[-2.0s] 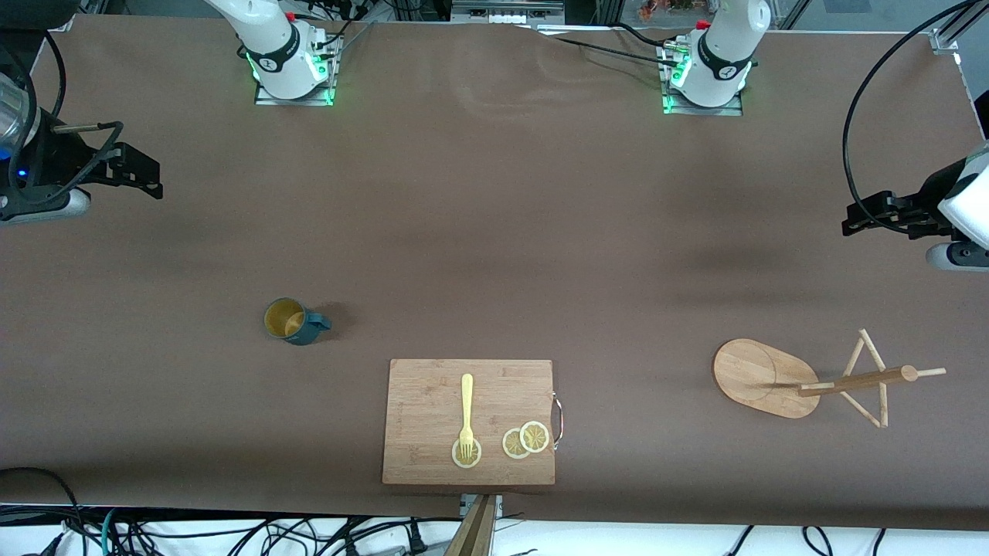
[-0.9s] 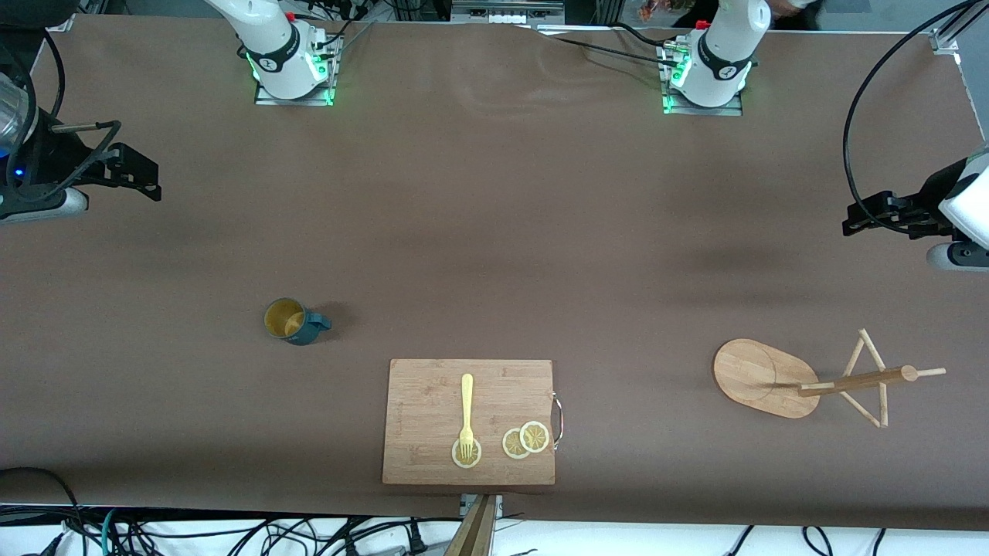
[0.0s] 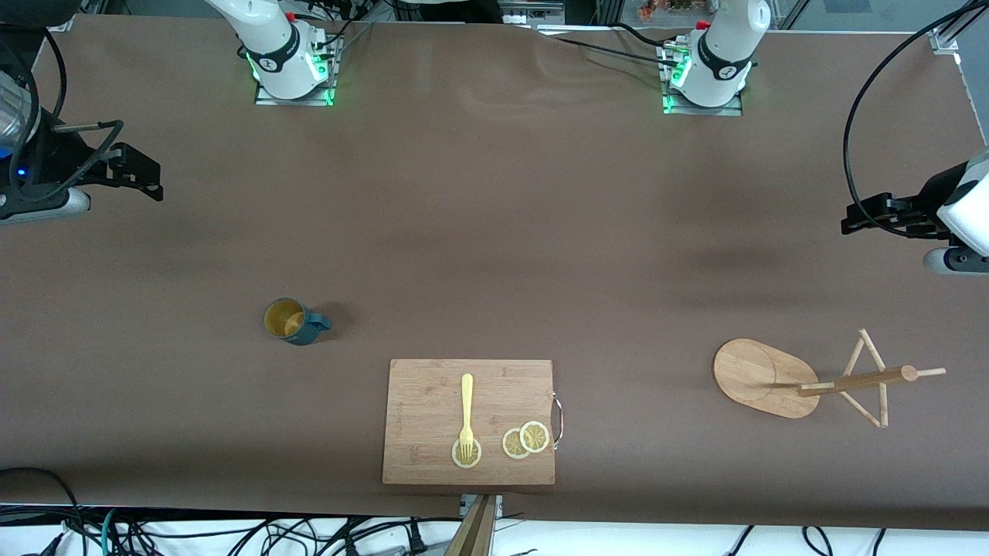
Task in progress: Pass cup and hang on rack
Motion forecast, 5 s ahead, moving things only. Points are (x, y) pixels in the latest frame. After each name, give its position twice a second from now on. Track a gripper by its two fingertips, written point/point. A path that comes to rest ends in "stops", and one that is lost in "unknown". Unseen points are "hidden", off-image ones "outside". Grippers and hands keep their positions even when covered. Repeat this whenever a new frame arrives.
robot's right gripper: (91, 203)/(157, 195) (91, 203)/(157, 195) (91, 203)/(157, 195) (93, 206)/(159, 198) (97, 210)/(163, 202) (156, 246)/(211, 238) (214, 302)/(260, 294) (225, 313)/(268, 306) (244, 318)/(274, 314) (261, 317)/(276, 315) (270, 316)/(271, 316)

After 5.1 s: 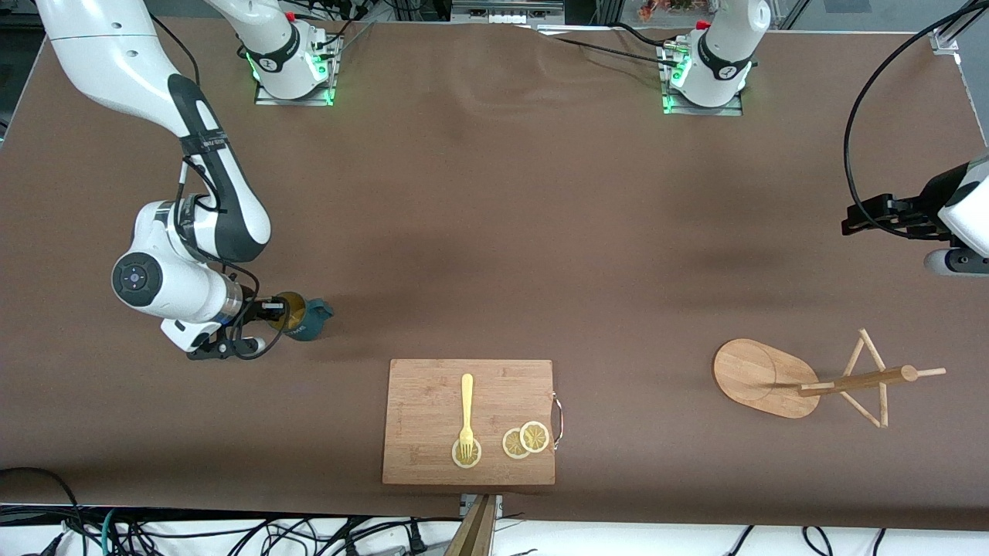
teal mug with yellow inside: (300, 317) (348, 311) (433, 288) (517, 258) (563, 237) (573, 229) stops
robot's left gripper: (845, 228)/(905, 231) (845, 228)/(905, 231) (843, 228)/(903, 232) (844, 227)/(903, 231) (844, 227)/(903, 231) (845, 227)/(904, 230) (840, 210)/(897, 221) (818, 191)/(859, 224) (760, 197)/(775, 242) (704, 212)/(710, 257) (658, 220)/(662, 262)
robot's right gripper: (271, 317)/(273, 316) (315, 310)/(317, 311) (413, 282)/(414, 282) (496, 248)/(497, 249) (539, 226)/(541, 227) (553, 219)/(555, 219) (547, 225)/(559, 227) (530, 210)/(574, 220) (342, 227)/(397, 243) (134, 202)/(195, 203) (98, 166)/(160, 166)

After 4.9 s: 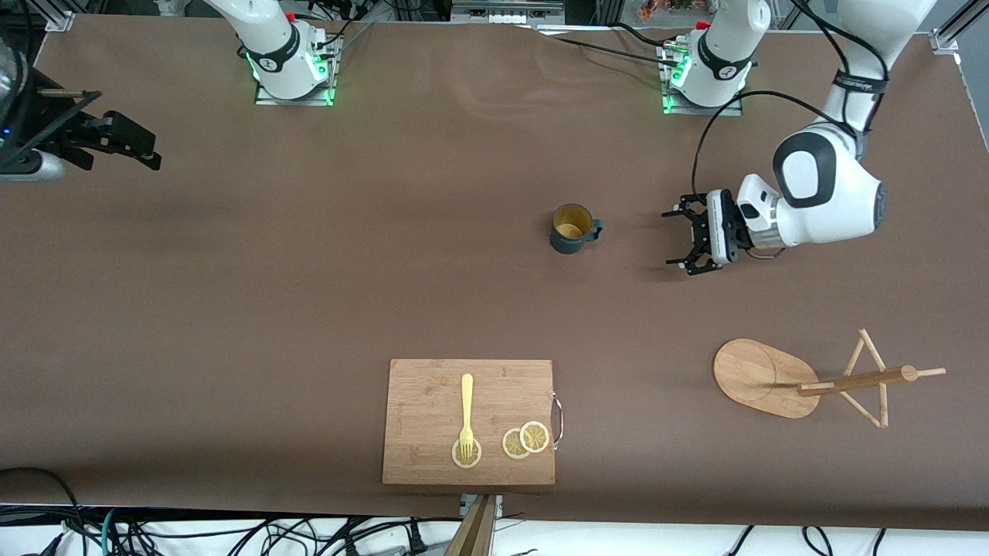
teal mug with yellow inside: (573, 229) (573, 229) (573, 229) (573, 229) (573, 229) (574, 230) (581, 238) (587, 246) (635, 245) (700, 240) (765, 235)
robot's left gripper: (664, 219)/(668, 261) (630, 228)/(633, 267) (610, 226)/(613, 263) (595, 213)/(599, 249) (587, 207)/(592, 244) (580, 208)/(585, 242) (582, 225)/(583, 234) (589, 234)/(592, 242) (628, 225)/(631, 232) (709, 200)/(711, 206) (777, 198)/(777, 201)

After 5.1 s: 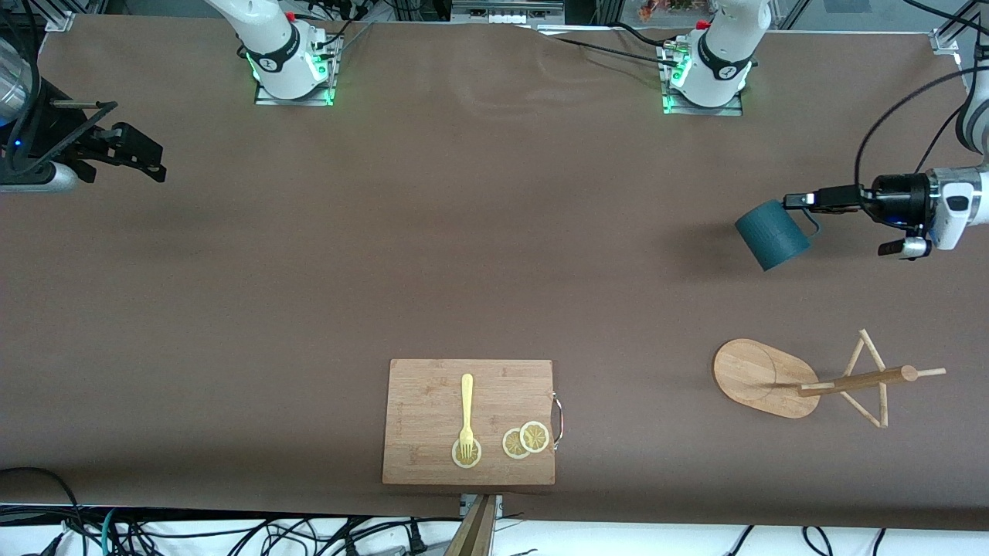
teal mug with yellow inside: (774, 235) (808, 250) (836, 279) (843, 296) (846, 304) (850, 314) (855, 324) (858, 337) stops
robot's left gripper: (784, 200)/(782, 202) (824, 216)/(819, 215) (852, 247)/(844, 245) (857, 263)/(849, 262) (861, 267)/(852, 266) (864, 279)/(855, 278) (865, 290)/(856, 288) (868, 301)/(857, 300) (866, 307)/(854, 306) (890, 311)/(847, 306) (885, 284)/(844, 280)

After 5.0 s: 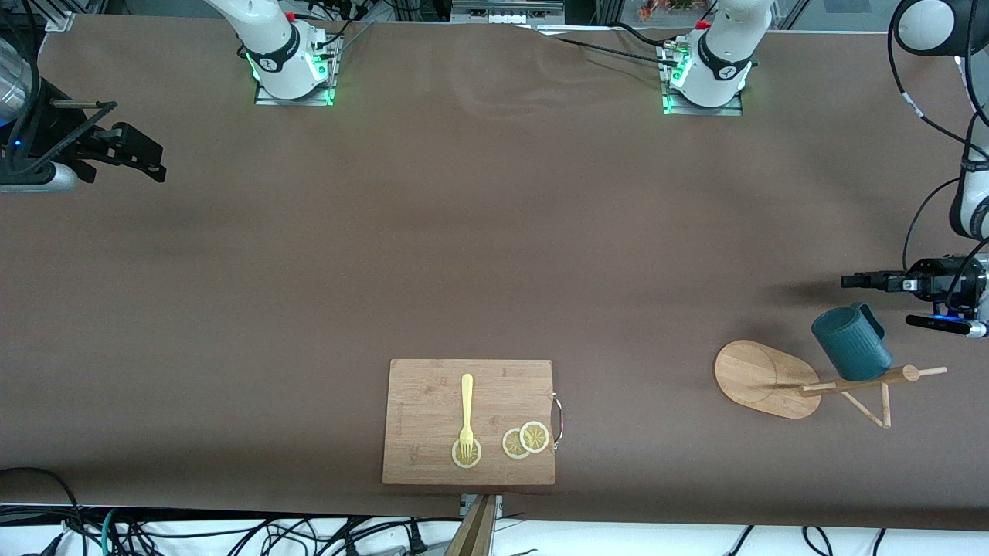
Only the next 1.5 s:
robot's left gripper: (885, 284)/(844, 280) (902, 235)/(886, 239) (882, 224)/(917, 239) (892, 212)/(957, 224)

